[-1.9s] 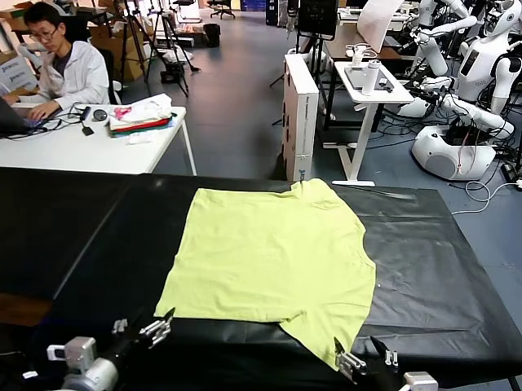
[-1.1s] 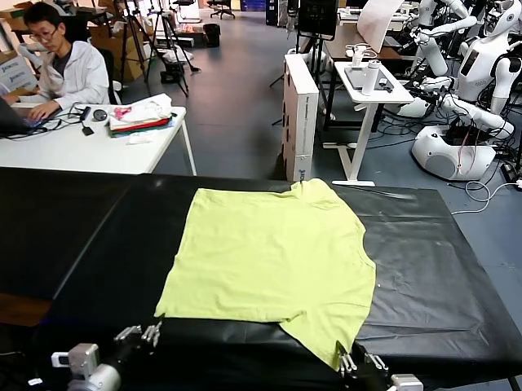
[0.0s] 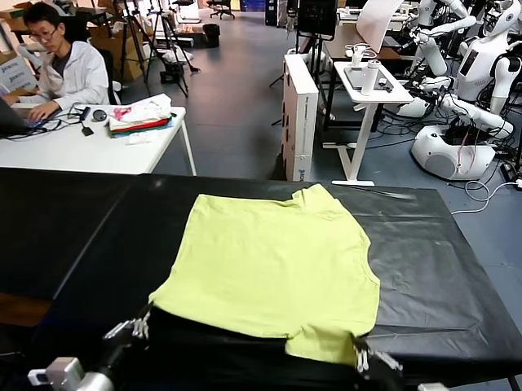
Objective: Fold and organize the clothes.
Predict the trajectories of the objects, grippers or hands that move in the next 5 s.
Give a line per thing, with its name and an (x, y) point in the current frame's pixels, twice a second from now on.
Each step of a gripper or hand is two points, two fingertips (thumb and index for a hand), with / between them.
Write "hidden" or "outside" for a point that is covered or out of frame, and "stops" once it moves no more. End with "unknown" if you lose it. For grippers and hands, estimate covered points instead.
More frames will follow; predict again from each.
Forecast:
lime green T-shirt: (275, 270) (273, 249) (272, 242) (273, 240) (275, 239) (275, 239) (275, 239) (275, 245) (272, 269) (271, 276) (270, 279)
robot's left gripper: (154, 301)/(157, 300) (154, 264)/(158, 263) (152, 256)/(181, 251) (176, 254)/(183, 254) (170, 256)/(173, 256) (169, 272)/(181, 272) (168, 277)/(198, 277) (158, 279)/(189, 280) (144, 303)/(177, 309) (154, 320)/(158, 321) (141, 315)/(144, 315)
robot's right gripper: (345, 281)/(342, 281) (347, 246)/(345, 246) (365, 240)/(336, 238) (358, 242)/(338, 242) (361, 263)/(359, 264) (365, 282)/(362, 283) (379, 282)/(348, 289) (386, 295)/(353, 303) (389, 319)/(355, 332) (385, 331)/(354, 344) (365, 316)/(362, 317)

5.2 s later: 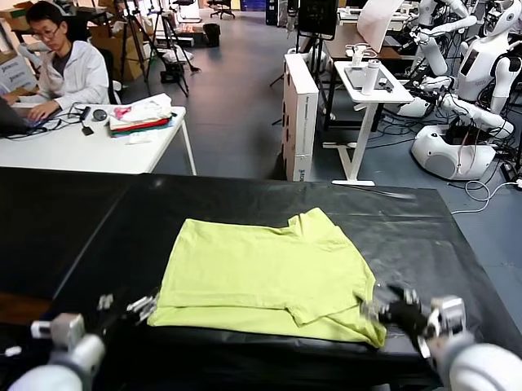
lime green T-shirt: (270, 279) (270, 279) (270, 279) (270, 279) (270, 279) (270, 278) (269, 277) (268, 287) (268, 295) stops
human hand on the right: (32, 111)/(28, 118) (31, 110)/(27, 117) (30, 109)/(26, 116) (32, 109)/(28, 116) (31, 109)/(27, 116) (30, 109)/(26, 116) (33, 96)/(30, 91) (50, 82)/(44, 73) (63, 86)/(61, 88) (58, 100)/(64, 115) (18, 122)/(19, 147)
robot's left gripper: (145, 291)/(148, 291) (163, 236)/(165, 236) (166, 216)/(191, 215) (174, 219)/(199, 217) (189, 220)/(192, 220) (178, 217)/(197, 215) (166, 224)/(193, 223) (153, 238)/(182, 240) (163, 275)/(167, 276) (159, 289)/(163, 289) (148, 272)/(152, 272)
robot's right gripper: (371, 276)/(368, 277) (360, 225)/(357, 225) (339, 221)/(336, 221) (337, 216)/(327, 217) (345, 220)/(319, 224) (349, 209)/(322, 212) (350, 239)/(348, 240) (372, 266)/(341, 275) (369, 288)/(338, 298) (371, 285)/(339, 295) (383, 253)/(352, 257)

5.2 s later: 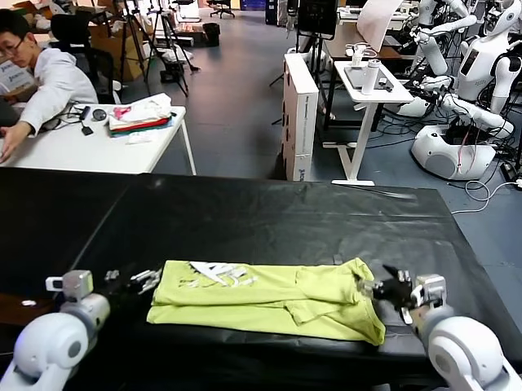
lime green T-shirt: (268, 298) (268, 298) (267, 297) (265, 295) (263, 292) (263, 292) (263, 292) (263, 292) (256, 292) (231, 292) (245, 292)
human hand on the right: (2, 130)/(1, 160) (1, 126)/(1, 149) (17, 99)/(13, 107) (29, 88)/(23, 89) (35, 107)/(30, 113) stops
robot's left gripper: (153, 260)/(157, 260) (159, 259)/(187, 257) (160, 265)/(188, 263) (155, 261)/(182, 258) (152, 261)/(180, 259) (148, 277)/(175, 275) (153, 288)/(179, 284) (171, 286)/(177, 285) (170, 285)/(173, 284) (125, 278)/(130, 278) (167, 275)/(197, 272)
robot's right gripper: (379, 253)/(348, 256) (370, 258)/(341, 261) (370, 258)/(340, 260) (366, 253)/(337, 254) (377, 232)/(345, 240) (384, 249)/(354, 258) (368, 258)/(364, 259) (367, 259)/(363, 260) (386, 255)/(349, 265) (386, 258)/(349, 267) (391, 271)/(353, 280)

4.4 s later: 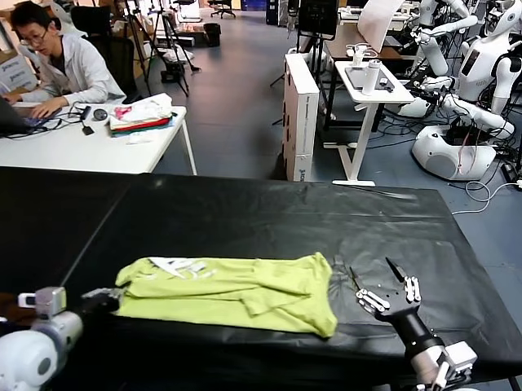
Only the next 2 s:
lime green T-shirt: (228, 292) (242, 292) (256, 292) (266, 293) (267, 294)
robot's left gripper: (137, 280)/(141, 280) (148, 275)/(179, 273) (237, 277)/(265, 274) (285, 282)/(313, 281) (291, 287)/(319, 286)
robot's right gripper: (386, 257)/(350, 266) (391, 267)/(353, 276) (394, 284)/(356, 292) (394, 289)/(357, 296) (390, 289)/(354, 297)

